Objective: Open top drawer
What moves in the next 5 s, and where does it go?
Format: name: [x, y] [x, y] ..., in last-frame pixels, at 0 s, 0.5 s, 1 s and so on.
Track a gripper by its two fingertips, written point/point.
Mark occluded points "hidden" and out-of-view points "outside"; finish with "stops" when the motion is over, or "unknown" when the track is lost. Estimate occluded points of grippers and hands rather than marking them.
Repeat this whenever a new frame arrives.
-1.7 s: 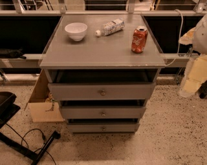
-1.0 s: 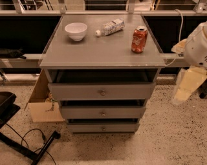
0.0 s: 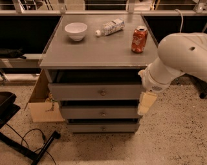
gray top drawer: [102, 83] [102, 83] [102, 83] [102, 83] [102, 83] [102, 84] [102, 86] [102, 87] [102, 88] [102, 89] [102, 91]
robot gripper: [141, 114]/[139, 73] [132, 113]/[130, 76] [126, 111]/[125, 77] [123, 108]/[123, 78] [123, 101]/[124, 83] [125, 95]/[125, 88] [126, 96]/[126, 90] [127, 97]/[127, 92] [127, 98]/[127, 93] [129, 100]/[129, 95] [130, 102]/[130, 97]

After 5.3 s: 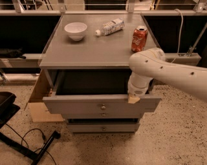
gray top drawer: [102, 91] [102, 92] [102, 92] [102, 92] [102, 93] [102, 93] [102, 93] [102, 98] [102, 103] [102, 106] [102, 106]
robot gripper: [131, 103]/[131, 98] [133, 103]/[133, 98] [133, 103]/[133, 98] [133, 108]/[133, 94] [134, 113]/[133, 89] [134, 117]/[133, 87] [135, 120]/[134, 90] [134, 122]/[133, 102] [133, 125]/[133, 114] [134, 127]/[133, 122] [136, 127]/[135, 123]

